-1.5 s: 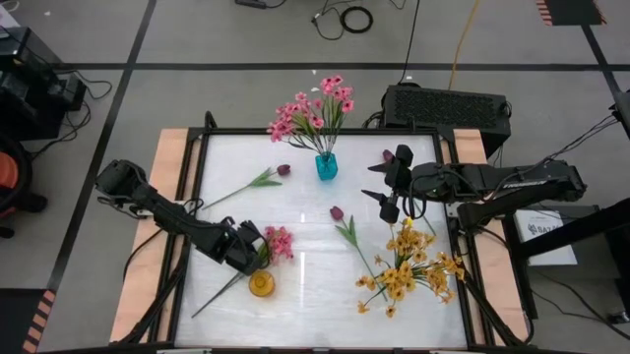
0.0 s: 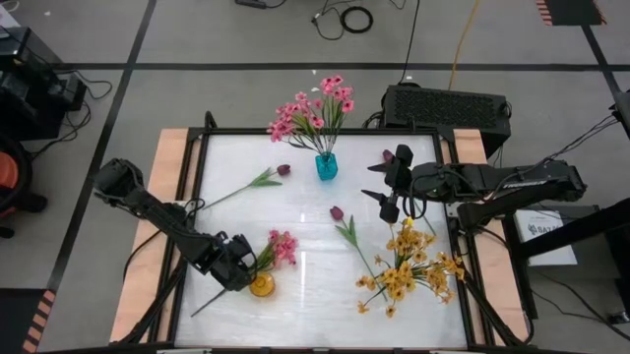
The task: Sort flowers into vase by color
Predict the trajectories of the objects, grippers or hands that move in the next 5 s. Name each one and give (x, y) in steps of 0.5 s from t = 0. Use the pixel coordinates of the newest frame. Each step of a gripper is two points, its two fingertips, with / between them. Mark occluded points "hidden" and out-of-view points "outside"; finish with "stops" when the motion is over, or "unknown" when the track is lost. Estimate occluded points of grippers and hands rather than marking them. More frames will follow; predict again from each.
pink flower bunch: (257, 264) (257, 263) (257, 262) (257, 262) (252, 245) (263, 216) (293, 186) (314, 159) (332, 162) (346, 178) (353, 181)
robot's left gripper: (241, 257)/(247, 268) (235, 260)/(240, 269) (240, 269)/(245, 279) (238, 264)/(242, 274) (236, 259)/(236, 259) (243, 228)/(243, 229) (279, 201)/(279, 201) (305, 174)/(306, 175) (329, 184)/(330, 185) (332, 190)/(332, 191) (332, 188)/(332, 189)
robot's right gripper: (362, 190)/(368, 170) (362, 190)/(368, 170) (362, 190)/(368, 170) (362, 190)/(368, 170) (362, 190)/(368, 170) (361, 193)/(366, 172) (350, 209)/(351, 188) (345, 202)/(345, 179) (335, 190)/(336, 166) (333, 199)/(331, 173) (332, 189)/(331, 184)

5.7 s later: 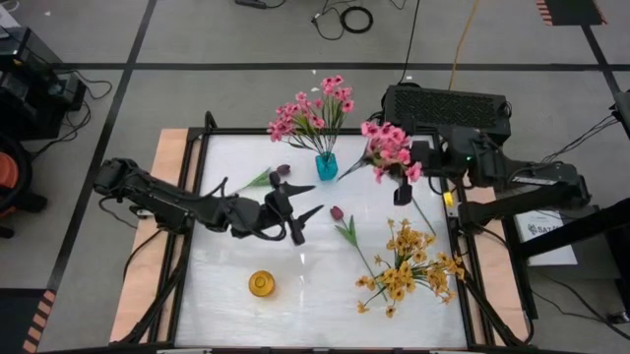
pink flower bunch: (382, 152) (356, 142) (354, 130) (347, 132) (338, 136) stops
robot's left gripper: (316, 186)/(324, 205) (313, 189)/(321, 207) (312, 190)/(320, 208) (312, 191)/(320, 208) (312, 190)/(320, 208) (312, 190)/(320, 207) (306, 186)/(312, 204) (265, 175)/(275, 187) (247, 179)/(256, 191) stops
robot's right gripper: (363, 159)/(363, 159) (340, 147)/(340, 147) (342, 134)/(342, 134) (338, 136)/(338, 136) (332, 142)/(332, 140) (337, 147)/(340, 136) (363, 156)/(368, 136) (400, 162)/(405, 142) (399, 178)/(402, 159) (390, 179)/(394, 161) (390, 178)/(394, 159)

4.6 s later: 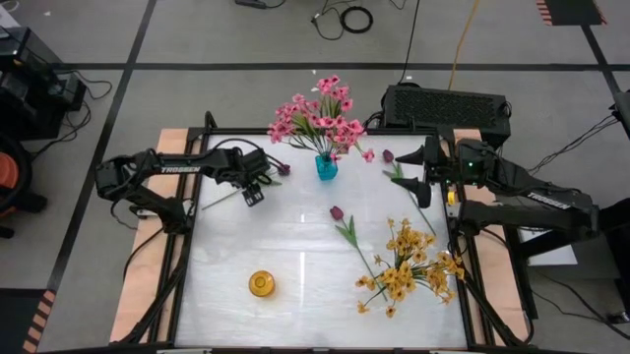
purple tulip: (253, 184) (253, 184) (253, 184) (255, 194) (266, 212) (288, 218) (305, 212) (312, 216) (311, 228) stops
robot's left gripper: (247, 176)/(254, 189) (246, 181)/(252, 193) (248, 186)/(250, 190) (247, 191)/(248, 192) (258, 219)/(258, 219) (279, 227)/(279, 228) (300, 212)/(300, 212) (321, 217)/(321, 217) (328, 230)/(328, 230) (330, 223)/(330, 224) (333, 219)/(334, 225)
robot's right gripper: (390, 179)/(394, 161) (390, 178)/(394, 159) (390, 178)/(394, 159) (390, 179)/(393, 160) (392, 177)/(395, 158) (389, 184)/(389, 163) (366, 205)/(363, 182) (346, 237)/(342, 212) (339, 236)/(336, 216) (338, 232)/(336, 219) (338, 225)/(338, 225)

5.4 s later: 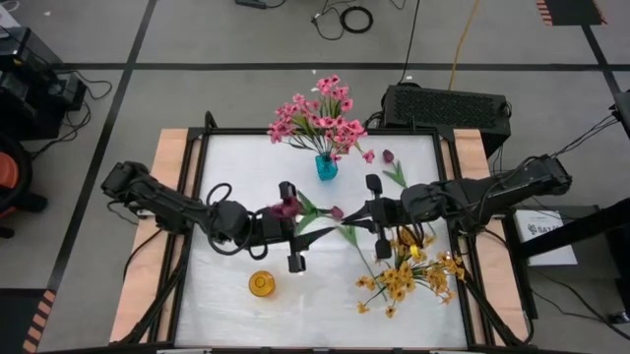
purple tulip: (306, 213) (303, 217) (299, 224) (276, 235) (258, 246) (242, 255) (229, 263) (225, 263) (227, 261) (231, 268) (229, 263)
robot's left gripper: (332, 212)/(335, 229) (329, 213)/(332, 228) (331, 220)/(331, 222) (301, 233)/(301, 235) (271, 267)/(271, 269) (256, 273)/(257, 275) (247, 265)/(248, 266) (243, 268)/(243, 269) (245, 264)/(246, 268) (246, 272)/(248, 288) (236, 294)/(234, 313)
robot's right gripper: (342, 222)/(342, 222) (343, 221)/(343, 221) (345, 222)/(345, 221) (349, 229)/(347, 215) (349, 230)/(347, 213) (349, 230)/(347, 213) (349, 230)/(347, 213) (349, 230)/(347, 213) (349, 230)/(348, 214) (351, 231)/(350, 215) (370, 215)/(369, 199)

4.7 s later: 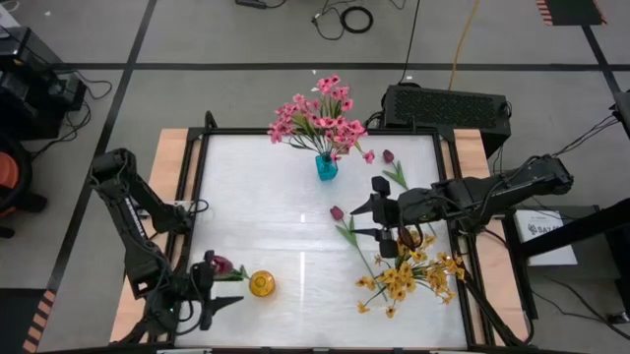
purple tulip: (232, 272) (231, 260) stops
purple tulip: (405, 187) (405, 187) (405, 187) (405, 187) (405, 187) (405, 187) (405, 187) (405, 187) (404, 187) (405, 188) (407, 170)
robot's left gripper: (243, 281)/(243, 299) (230, 307)/(225, 327) (231, 308)/(224, 331) (256, 303)/(251, 327) (270, 275)/(268, 301) (271, 247)/(275, 273) (287, 226)/(290, 249) (291, 234)/(293, 257) (292, 234)/(293, 257) (296, 235)/(298, 258) (297, 234)/(299, 256)
robot's right gripper: (353, 231)/(351, 215) (385, 198)/(387, 182) (400, 160)/(408, 147) (402, 152)/(412, 143) (403, 160)/(413, 154) (404, 172)/(413, 166) (409, 177)/(418, 171) (405, 182)/(414, 175) (400, 180)/(408, 173) (400, 187)/(408, 180) (401, 187)/(404, 184)

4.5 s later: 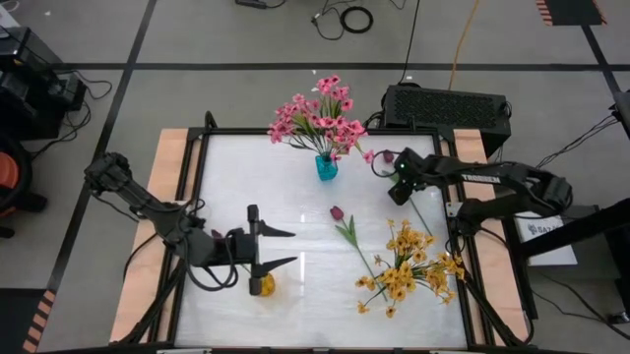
purple tulip: (405, 188) (407, 170) (410, 153) (412, 136) (425, 148) (418, 163) (398, 179) (372, 189) (352, 191) (349, 195) (345, 199)
robot's left gripper: (296, 235)/(298, 258) (297, 234)/(299, 256) (297, 234)/(299, 256) (298, 231)/(300, 253) (304, 227)/(306, 249) (309, 220)/(312, 241) (326, 215)/(330, 236) (333, 211)/(338, 234) (333, 209)/(339, 233) (335, 222)/(337, 232) (331, 226)/(331, 228)
robot's right gripper: (400, 187)/(408, 180) (401, 187)/(404, 184) (400, 172)/(400, 172) (410, 142)/(410, 142) (422, 158)/(422, 158) (405, 174)/(405, 173) (384, 196)/(384, 196) (360, 200)/(359, 200) (339, 204)/(339, 204) (339, 205)/(339, 205) (333, 214)/(331, 207)

